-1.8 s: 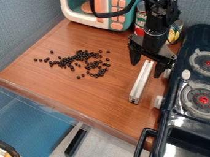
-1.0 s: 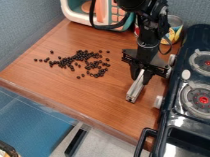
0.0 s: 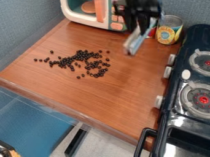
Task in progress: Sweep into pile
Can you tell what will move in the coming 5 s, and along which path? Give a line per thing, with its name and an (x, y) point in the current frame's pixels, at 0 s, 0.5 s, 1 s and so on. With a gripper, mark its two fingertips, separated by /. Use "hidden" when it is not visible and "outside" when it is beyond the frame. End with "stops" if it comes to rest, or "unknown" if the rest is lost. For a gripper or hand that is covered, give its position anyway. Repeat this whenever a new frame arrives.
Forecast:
silver aluminium bar: (140, 35) (94, 28) (54, 27) (28, 33) (28, 43) (28, 46) (30, 49) (32, 52) (42, 56) (52, 59) (64, 63)
black beans: (81, 62) (81, 62) (81, 62) (81, 62) (81, 62) (81, 62) (81, 62) (81, 62) (81, 62) (83, 63) (86, 64)
black robot gripper: (132, 31)/(143, 35) (86, 24)/(97, 27) (46, 22)/(56, 26) (20, 30)/(28, 35) (21, 40)/(28, 45) (22, 44)/(29, 48) (24, 47)/(32, 51) (26, 50)/(34, 54) (35, 54)/(43, 58) (46, 57)/(54, 61) (57, 60)/(65, 64)

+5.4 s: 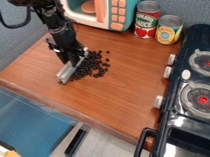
silver aluminium bar: (73, 66) (82, 66) (78, 57) (74, 47) (70, 38) (68, 44) (80, 50) (95, 55) (106, 62) (112, 66) (105, 56)
black beans: (90, 65) (97, 68) (102, 70) (108, 72) (114, 74) (114, 74) (114, 74) (115, 75) (118, 76) (121, 78) (123, 80)
black robot gripper: (66, 63)/(74, 67) (74, 65)/(83, 68) (70, 55)/(79, 58) (66, 45)/(75, 48) (63, 35)/(71, 39) (62, 42)/(70, 45) (73, 47)/(81, 51) (89, 53)/(97, 56) (99, 59)/(107, 63) (105, 63)/(113, 67) (98, 53)/(106, 57)

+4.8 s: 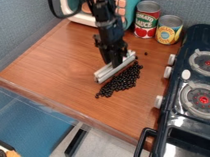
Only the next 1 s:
silver aluminium bar: (115, 67) (91, 39) (68, 46)
black robot gripper: (108, 64)/(116, 68) (84, 36)/(92, 40) (60, 42)/(68, 46)

